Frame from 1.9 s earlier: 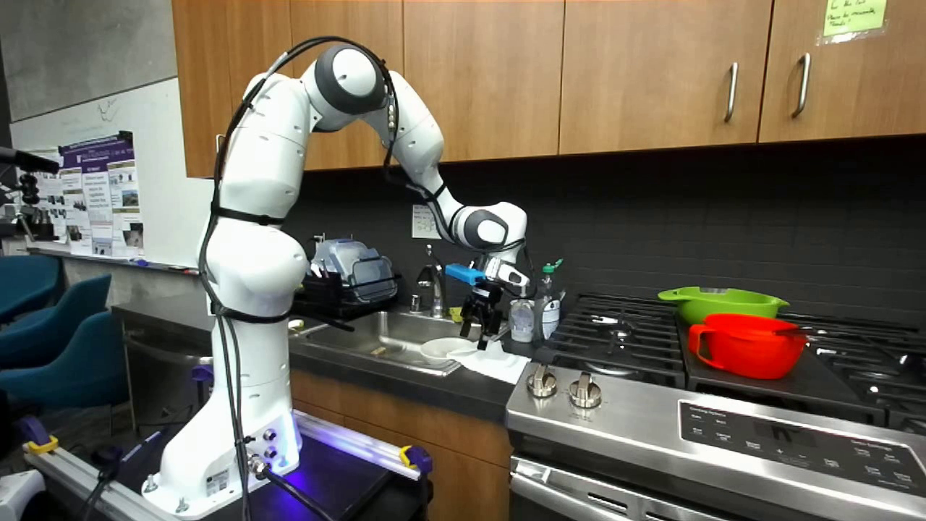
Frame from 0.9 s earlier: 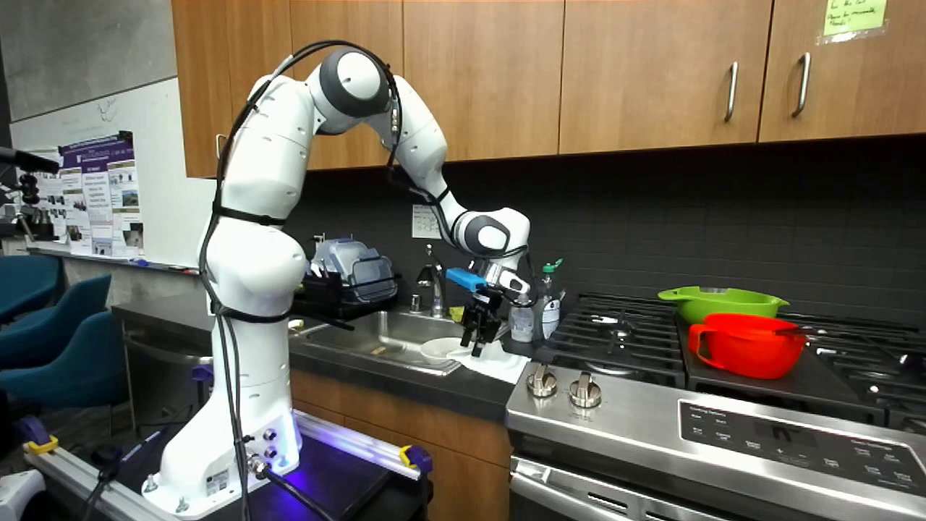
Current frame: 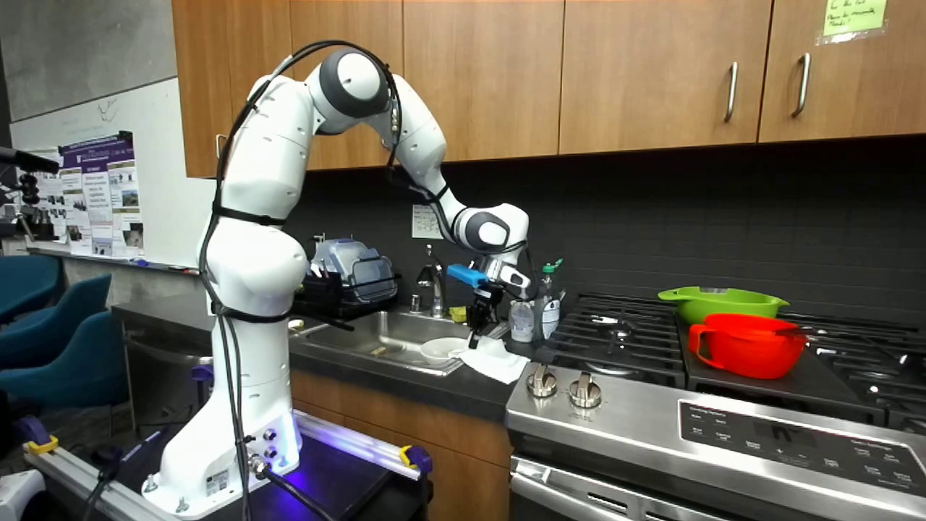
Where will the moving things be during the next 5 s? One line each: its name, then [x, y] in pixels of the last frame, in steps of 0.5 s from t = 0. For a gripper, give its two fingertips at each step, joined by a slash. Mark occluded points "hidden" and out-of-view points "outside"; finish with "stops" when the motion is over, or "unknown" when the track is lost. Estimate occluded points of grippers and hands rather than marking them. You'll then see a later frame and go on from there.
white paper towel: [492, 360] [489, 352] [486, 338] [480, 325] [468, 318] [456, 315] [441, 316] [434, 311] [433, 304] [436, 300] [441, 293]
gripper: [472, 347]/[472, 346] [474, 330]/[474, 330] [470, 302]/[470, 302] [462, 279]/[462, 279] [455, 272]/[455, 272] [443, 265]/[443, 265] [430, 272]/[430, 272] [424, 264]/[424, 264] [423, 255]/[423, 255] [429, 250]/[429, 251] [432, 243]/[432, 243]

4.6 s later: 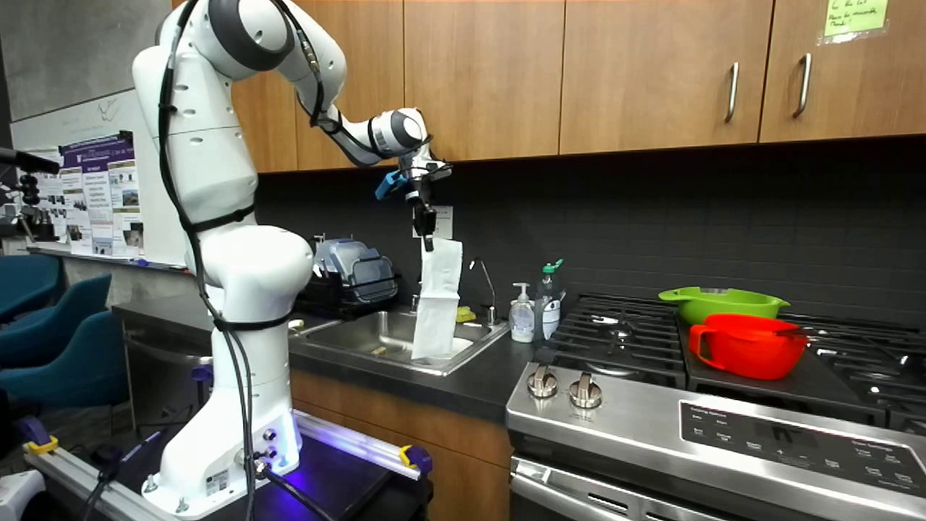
white paper towel: [437, 300] [441, 291] [441, 276] [440, 270] [434, 268] [430, 266] [428, 268] [427, 272] stops
gripper: [430, 250]/[430, 250] [432, 240]/[432, 240] [434, 228]/[434, 228] [431, 222]/[431, 223] [425, 221]/[425, 221] [416, 222]/[416, 222] [409, 223]/[409, 223] [405, 232]/[405, 232] [399, 240]/[399, 241] [399, 234]/[399, 234] [398, 227]/[398, 227]

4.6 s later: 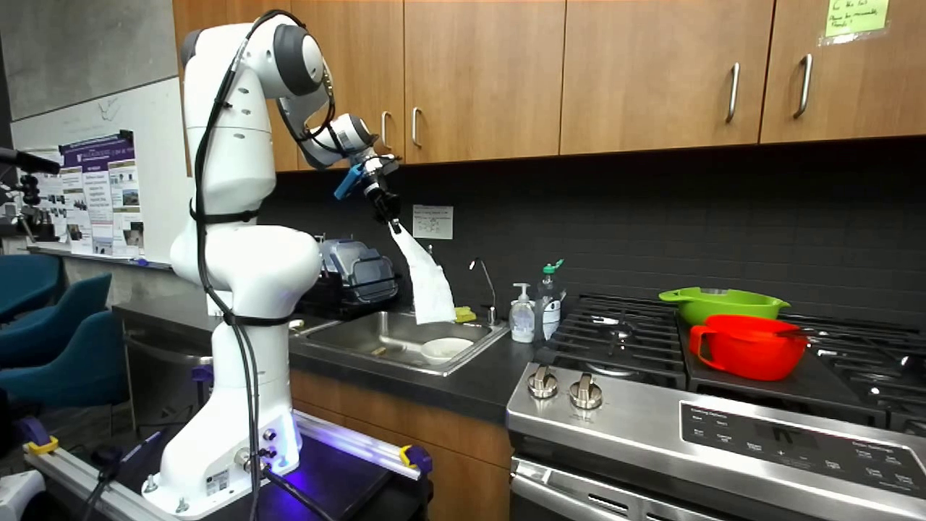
gripper: [399, 232]/[399, 232] [398, 226]/[398, 226] [396, 226]/[396, 226] [399, 225]/[393, 231] [401, 218]/[387, 232] [403, 215]/[389, 230] [390, 220]/[376, 234] [376, 238]/[362, 250] [373, 269]/[360, 275] [377, 286]/[363, 289] [378, 288]/[363, 290]

